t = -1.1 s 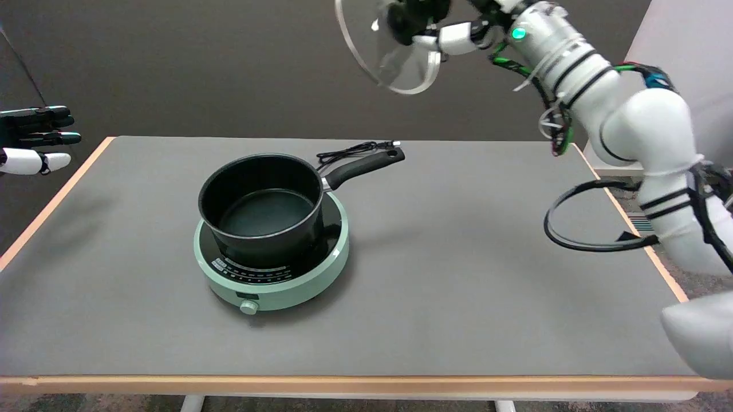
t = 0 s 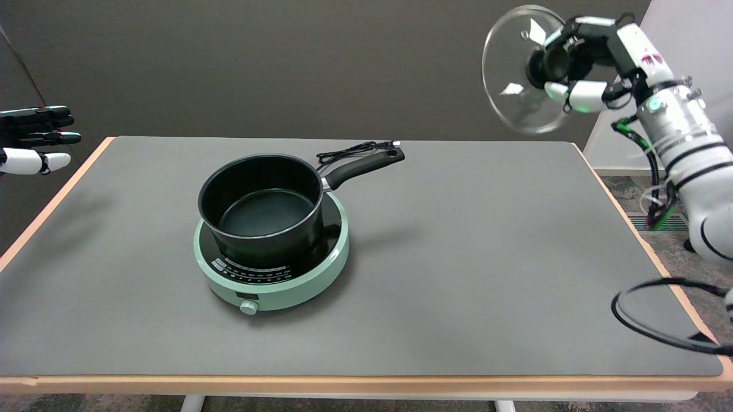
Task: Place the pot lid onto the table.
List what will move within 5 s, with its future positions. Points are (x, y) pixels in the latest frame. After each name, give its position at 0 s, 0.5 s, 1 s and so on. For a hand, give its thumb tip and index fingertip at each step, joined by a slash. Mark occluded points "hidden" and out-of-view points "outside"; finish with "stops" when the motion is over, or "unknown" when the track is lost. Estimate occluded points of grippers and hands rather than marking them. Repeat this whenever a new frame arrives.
glass pot lid with black knob: (528, 70) (518, 124) (491, 171) (484, 181) (480, 180) (484, 183) (488, 189) (482, 193) (477, 195) (468, 196) (468, 196)
right robot hand: (546, 87)/(545, 57) (532, 138)/(531, 111) (505, 181)/(503, 158) (496, 190)/(494, 168) (491, 187)/(488, 165) (494, 189)/(489, 168) (497, 193)/(490, 172) (492, 192)/(482, 172) (485, 188)/(477, 166) (473, 177)/(477, 141) (468, 148)/(475, 100)

